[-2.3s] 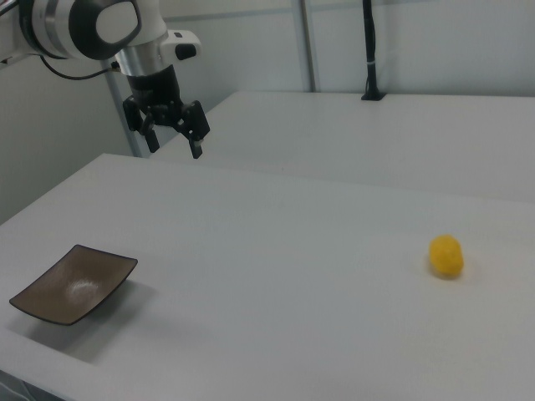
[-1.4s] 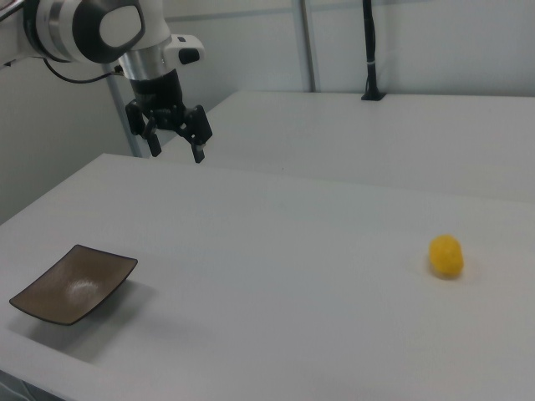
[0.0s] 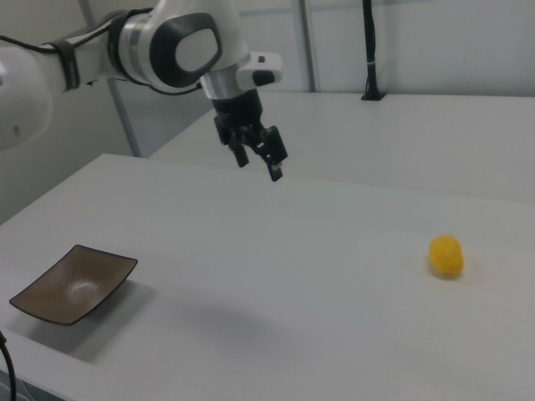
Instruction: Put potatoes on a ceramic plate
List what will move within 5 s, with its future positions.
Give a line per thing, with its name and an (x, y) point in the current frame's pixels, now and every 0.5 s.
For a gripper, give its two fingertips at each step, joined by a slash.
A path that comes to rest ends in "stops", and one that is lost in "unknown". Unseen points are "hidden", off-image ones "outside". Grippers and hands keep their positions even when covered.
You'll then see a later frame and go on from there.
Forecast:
yellow potato: (446, 256) (446, 256) (446, 256) (446, 256) (446, 256) (446, 256) (445, 256) (445, 256) (418, 227) (387, 195) (308, 174)
gripper: (277, 178)/(246, 166) (326, 174)/(299, 160) (377, 183)/(350, 167) (412, 199)/(381, 185) (439, 212)/(399, 213) (460, 232)/(418, 236) (467, 247)/(426, 250) (465, 250)/(431, 253) (463, 239)/(436, 241) (411, 194)/(382, 196) (330, 164)/(301, 163)

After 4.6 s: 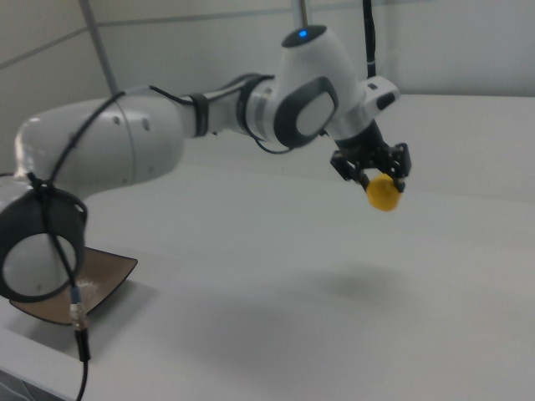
yellow potato: (384, 191) (298, 172) (206, 166) (106, 178) (88, 216) (78, 245) (78, 263) (78, 280) (78, 290) stops
gripper: (401, 189)/(372, 191) (320, 162)/(291, 161) (230, 165)/(203, 160) (121, 179)/(97, 173) (85, 210)/(65, 204) (92, 256)/(74, 249) (95, 272)/(70, 262) (106, 235)/(82, 224) (152, 172)/(132, 155) (183, 166)/(153, 153) (204, 162)/(165, 156)

